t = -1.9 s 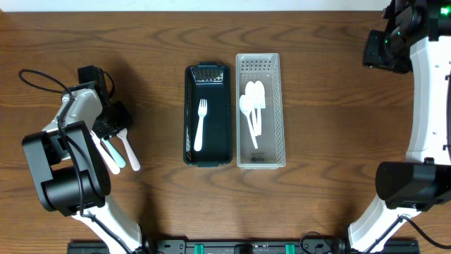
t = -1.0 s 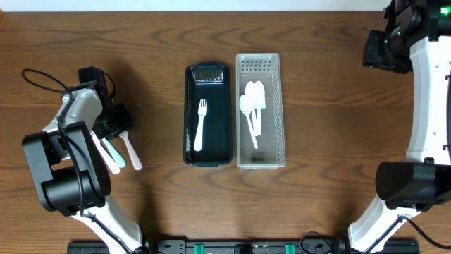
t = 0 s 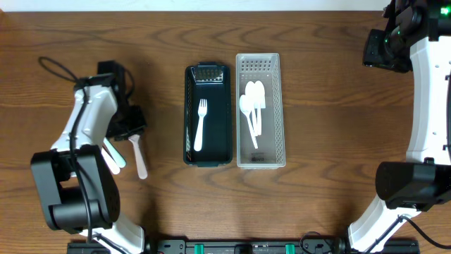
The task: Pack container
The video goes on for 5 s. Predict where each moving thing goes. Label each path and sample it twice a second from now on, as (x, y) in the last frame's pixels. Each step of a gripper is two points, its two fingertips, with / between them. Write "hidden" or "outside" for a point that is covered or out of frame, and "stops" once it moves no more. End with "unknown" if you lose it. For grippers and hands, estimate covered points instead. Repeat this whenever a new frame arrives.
white plastic spoon: (137, 152) (164, 139) (190, 125) (204, 121) (210, 124) (216, 126) stops
robot's left gripper: (130, 134)/(139, 131) (187, 74)/(198, 75) (205, 96)/(214, 98) (200, 101)/(219, 104) (127, 78)/(155, 75) (64, 143)/(86, 126) (74, 174)/(93, 156) (81, 164)/(100, 148) (85, 162)/(104, 147) (86, 154)/(101, 143) (85, 147)/(96, 138)

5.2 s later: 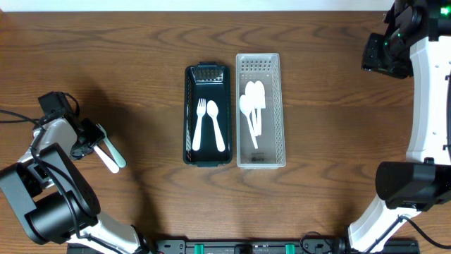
white plastic fork: (100, 152) (99, 153) (98, 154) (95, 160) (92, 166) (92, 166) (92, 166) (92, 166) (92, 166) (94, 164) (96, 161)
robot's left gripper: (82, 146)/(94, 136) (85, 142)/(90, 137) (85, 142)/(90, 138) (90, 141)/(90, 140) (81, 154)/(95, 141) (76, 174)/(89, 152) (78, 174)/(89, 154) (78, 164)/(86, 148) (78, 164)/(87, 147) (85, 162)/(94, 146) (91, 161)/(99, 146)

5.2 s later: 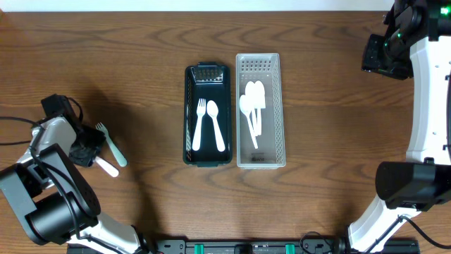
white plastic fork: (97, 159) (99, 157) (99, 155) (101, 145) (140, 118) (201, 111) (209, 124) stops
robot's left gripper: (92, 159)/(99, 147) (93, 155)/(97, 148) (92, 151)/(96, 147) (92, 157)/(93, 155) (141, 90)/(143, 90) (211, 102)/(212, 102) (202, 111)/(217, 114) (108, 89)/(137, 84) (61, 131)/(82, 113) (91, 137)/(109, 121) (98, 141)/(114, 125)

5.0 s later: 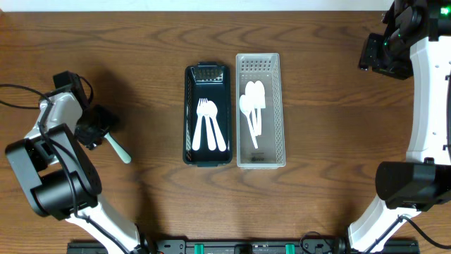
mint green plastic fork: (113, 143) (113, 143) (113, 143) (113, 143) (113, 143) (114, 145) (119, 146) (149, 133) (206, 119) (212, 130) (208, 137)
robot's left gripper: (98, 140)/(114, 124) (101, 139)/(111, 128) (100, 135)/(109, 125) (99, 132)/(108, 122) (100, 134)/(107, 126) (101, 133)/(106, 128) (103, 138)/(108, 134) (140, 110)/(147, 108) (210, 91)/(218, 92) (214, 114)/(222, 114) (197, 102)/(218, 104)
robot's right gripper: (362, 65)/(383, 71) (362, 66)/(383, 72) (362, 66)/(383, 72) (362, 67)/(383, 73) (362, 68)/(383, 74) (362, 69)/(383, 75) (362, 68)/(383, 74) (363, 62)/(383, 68) (363, 62)/(383, 68) (362, 64)/(383, 69) (361, 45)/(384, 48)

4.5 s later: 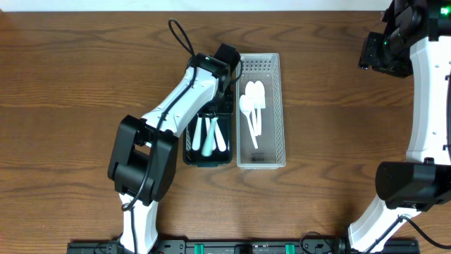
mint green plastic fork: (212, 131) (207, 138) stops
robot's left gripper: (212, 113)/(223, 114) (195, 99)/(217, 101) (108, 52)/(147, 42) (72, 72)/(111, 55) (76, 139)/(115, 121) (81, 150)/(118, 132) (86, 148)/(123, 132) stops
robot's right gripper: (362, 64)/(383, 69) (360, 42)/(383, 45) outside (325, 17)/(366, 13) (347, 80)/(389, 84) (335, 127)/(373, 129) (335, 143)/(373, 145) (351, 141)/(394, 145) (341, 133)/(382, 134) (326, 142)/(364, 140) (325, 143)/(363, 139)

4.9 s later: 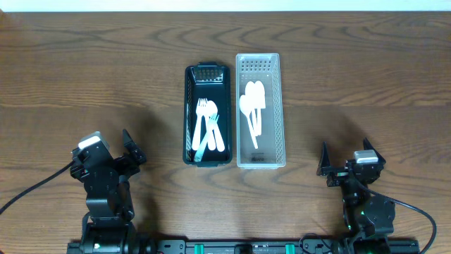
robot's left gripper: (86, 148)/(124, 132) (86, 148)/(124, 132) (110, 159)/(149, 154) (131, 145)/(169, 152) stops

